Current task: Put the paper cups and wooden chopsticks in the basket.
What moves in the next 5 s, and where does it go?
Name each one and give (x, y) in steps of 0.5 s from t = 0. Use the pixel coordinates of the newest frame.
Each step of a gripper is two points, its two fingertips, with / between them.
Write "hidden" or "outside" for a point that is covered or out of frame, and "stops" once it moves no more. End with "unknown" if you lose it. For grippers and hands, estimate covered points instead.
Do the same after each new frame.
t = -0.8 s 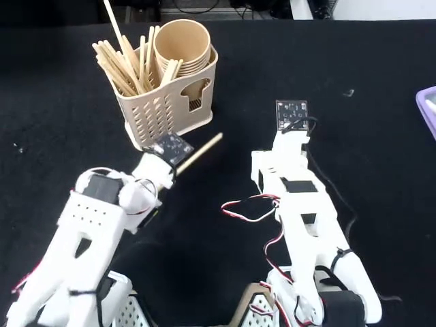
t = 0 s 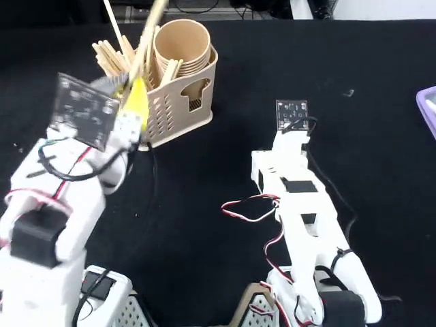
wooden chopstick: (140, 60) (134, 25) (138, 56) (141, 76) stops
left gripper: (130, 75)/(140, 78) (131, 3)/(142, 4) (108, 26)/(126, 23) (63, 75)/(84, 69) (30, 151)/(45, 146) (59, 202)/(70, 197) (64, 206)/(74, 202) (69, 211)/(79, 208) (74, 215)/(82, 212) (81, 214)/(90, 212) (102, 212)/(112, 213)
right gripper: (279, 156)/(289, 156) (279, 155)/(289, 155) (279, 155)/(289, 155) (279, 155)/(289, 155) (268, 160)/(278, 159) (249, 171)/(258, 169) (265, 186)/(274, 185) (281, 201)/(291, 201) (294, 213)/(304, 214) (306, 214)/(315, 217) (303, 214)/(313, 216)

